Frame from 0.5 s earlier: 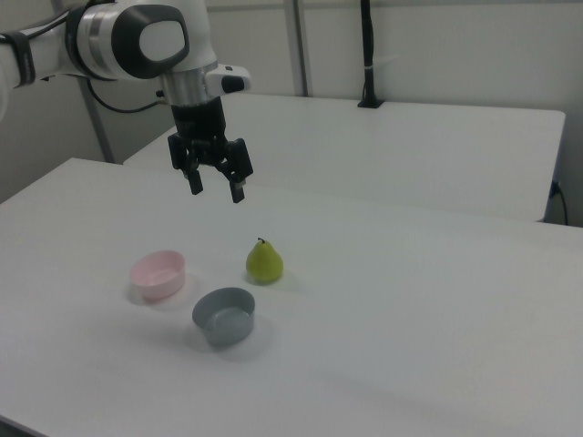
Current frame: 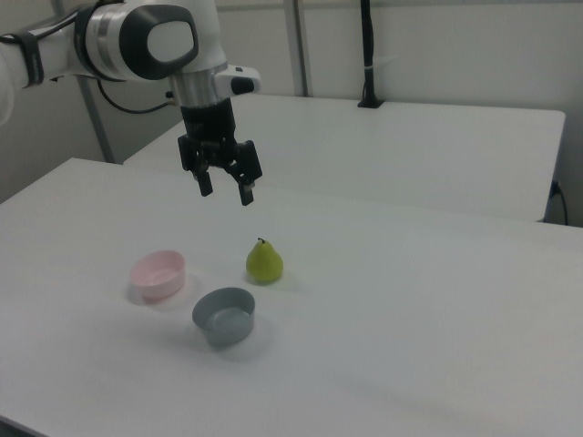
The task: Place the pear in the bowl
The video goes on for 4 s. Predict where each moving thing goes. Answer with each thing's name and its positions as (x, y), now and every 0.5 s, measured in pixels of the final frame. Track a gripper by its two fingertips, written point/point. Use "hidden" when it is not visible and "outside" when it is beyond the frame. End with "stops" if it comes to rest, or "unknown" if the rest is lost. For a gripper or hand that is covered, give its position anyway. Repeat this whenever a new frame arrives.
green pear: (264, 262) (264, 262) (264, 262) (263, 261) (224, 237) (181, 212) (171, 234) (163, 259) (160, 265)
gripper: (248, 203)/(211, 195) (251, 211)/(215, 205) (276, 253)/(242, 249) (278, 266)/(249, 264) (278, 239)/(249, 237) (203, 214)/(172, 215) (171, 244)/(140, 247) (170, 260)/(138, 264) (173, 240)/(136, 243)

